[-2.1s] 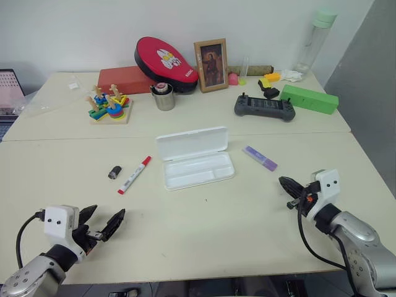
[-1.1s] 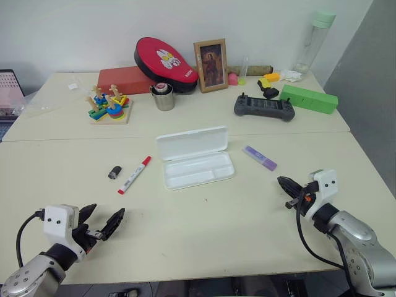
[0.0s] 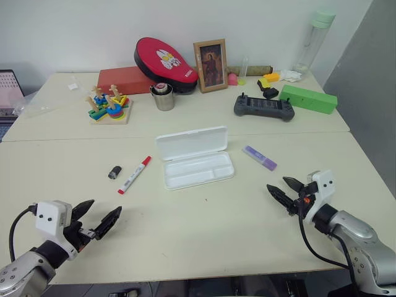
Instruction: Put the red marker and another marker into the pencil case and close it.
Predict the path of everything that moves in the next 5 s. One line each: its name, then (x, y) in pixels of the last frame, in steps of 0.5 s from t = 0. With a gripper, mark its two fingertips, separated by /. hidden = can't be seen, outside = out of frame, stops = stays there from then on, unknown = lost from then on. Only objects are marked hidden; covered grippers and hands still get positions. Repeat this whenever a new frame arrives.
white plastic pencil case: (195, 158) (195, 158) (195, 158) (195, 158) (194, 158) (194, 158) (198, 158) (201, 165) (202, 176) (203, 184) (203, 184)
left gripper: (94, 200)/(121, 207) (98, 194)/(124, 201) (112, 178)/(136, 191) (119, 178)/(138, 200) (123, 173)/(141, 197) (122, 172)/(142, 196) (123, 171)/(144, 194) (123, 171)/(144, 194) (123, 170)/(143, 193) (123, 170)/(143, 193) (122, 168)/(142, 188)
right gripper: (283, 178)/(267, 184) (273, 172)/(256, 187) (252, 163)/(241, 186) (230, 160)/(226, 187) (220, 167)/(220, 192) (215, 174)/(216, 192) (218, 179)/(218, 184) (221, 186)/(221, 189) (222, 195)/(222, 200) (222, 201)/(223, 211) (227, 185)/(228, 204)

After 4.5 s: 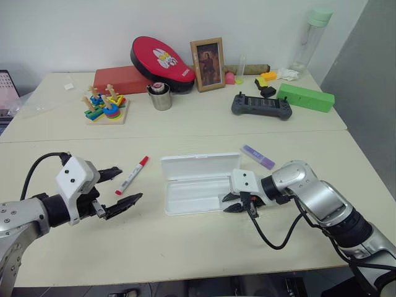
red and white marker: (132, 175) (132, 175) (132, 175) (134, 175) (136, 177) (136, 184) (133, 199) (178, 189) (190, 192) (196, 191) (200, 189)
left gripper: (123, 170)/(143, 193) (122, 168)/(142, 188) (122, 167)/(142, 183) (130, 167)/(147, 179) (140, 168)/(150, 174) (140, 176)/(146, 181) (139, 194)/(143, 202) (184, 184)/(186, 192) (195, 183)/(198, 197) (200, 177)/(204, 198) (199, 169)/(205, 198)
right gripper: (222, 201)/(223, 211) (227, 185)/(228, 204) (232, 169)/(233, 197) (231, 161)/(233, 192) (230, 161)/(231, 192) (231, 161)/(232, 193) (233, 161)/(235, 194) (237, 168)/(240, 200) (239, 169)/(241, 200) (239, 168)/(240, 200) (241, 165)/(242, 196)

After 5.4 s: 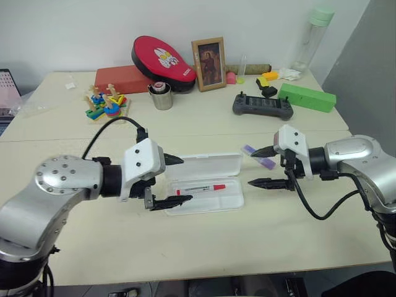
red and white marker: (200, 189) (200, 189) (200, 189) (200, 189) (200, 189) (200, 189) (200, 189) (199, 189) (198, 187) (197, 184) (196, 183)
flat purple marker: (258, 158) (258, 158) (258, 158) (258, 157) (256, 160) (275, 181) (216, 189) (197, 197) (189, 201) stops
left gripper: (184, 161)/(192, 197) (173, 140)/(184, 177) (186, 132)/(198, 168) (184, 133)/(195, 168) (183, 135)/(193, 170) (164, 132)/(176, 165) (156, 131)/(167, 163) (156, 134)/(165, 166) (154, 136)/(162, 167) (146, 141)/(156, 169) (125, 151)/(142, 172)
right gripper: (251, 155)/(248, 183) (260, 147)/(251, 166) (265, 153)/(254, 167) (264, 154)/(255, 162) (262, 158)/(255, 166) (281, 178)/(278, 189) (222, 184)/(222, 198) (204, 192)/(203, 205) (196, 189)/(194, 207) (201, 175)/(199, 203) (212, 162)/(211, 193)

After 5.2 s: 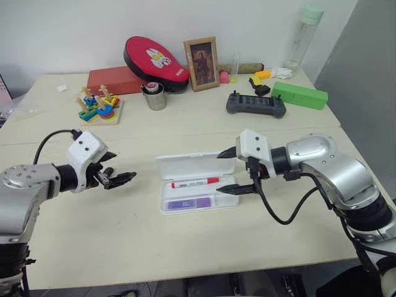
small black pencil sharpener: (106, 174) (106, 174) (105, 175) (104, 175) (106, 174) (108, 173) (109, 173) (128, 185) (155, 192) (191, 194) (215, 195)
left gripper: (116, 155)/(136, 173) (108, 164)/(130, 173) (104, 168)/(123, 173) (101, 173)/(115, 178) (103, 173)/(115, 176) (106, 171)/(116, 174) (108, 171)/(114, 174) (126, 181)/(132, 188) (153, 187)/(158, 196) (189, 189)/(194, 197) (215, 189)/(219, 199)
right gripper: (217, 157)/(216, 189) (216, 156)/(216, 189) (216, 156)/(216, 189) (216, 155)/(215, 189) (215, 155)/(215, 188) (215, 155)/(215, 188) (217, 156)/(215, 189) (219, 157)/(219, 190) (222, 159)/(223, 192) (226, 160)/(227, 192) (230, 160)/(230, 192)

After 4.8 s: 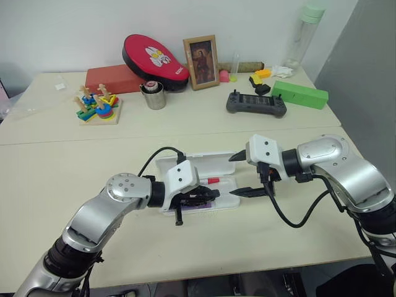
white plastic pencil case: (198, 183) (198, 183) (198, 183) (198, 183) (198, 183) (198, 183) (198, 183) (198, 183) (198, 184) (199, 189) (199, 192)
small black pencil sharpener: (212, 194) (218, 197) (222, 199) (224, 201) (224, 201) (224, 201) (224, 201) (224, 201) (224, 201) (224, 201) hidden
left gripper: (211, 190)/(215, 198) (217, 186)/(222, 201) (220, 181)/(227, 204) (214, 178)/(222, 209) (176, 179)/(182, 213) (123, 168)/(137, 196) (114, 161)/(133, 185) (128, 165)/(146, 187) (130, 167)/(146, 189) (132, 167)/(148, 190) (135, 169)/(151, 192)
right gripper: (228, 160)/(230, 192) (231, 160)/(231, 191) (233, 159)/(233, 190) (236, 157)/(235, 188) (246, 153)/(246, 184) (248, 142)/(247, 173) (248, 144)/(247, 155) (235, 136)/(235, 138) (213, 144)/(213, 146) (204, 162)/(204, 164) (198, 179)/(199, 181)

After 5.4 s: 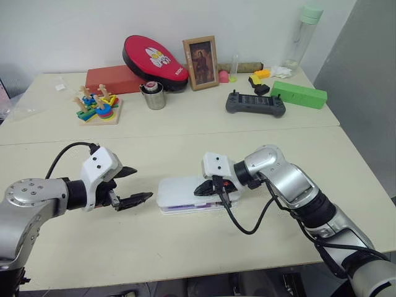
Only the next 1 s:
left gripper: (137, 171)/(153, 194) (137, 174)/(153, 195) (122, 179)/(146, 191)
right gripper: (194, 192)/(194, 194) (200, 191)/(201, 193) (230, 180)/(230, 182)

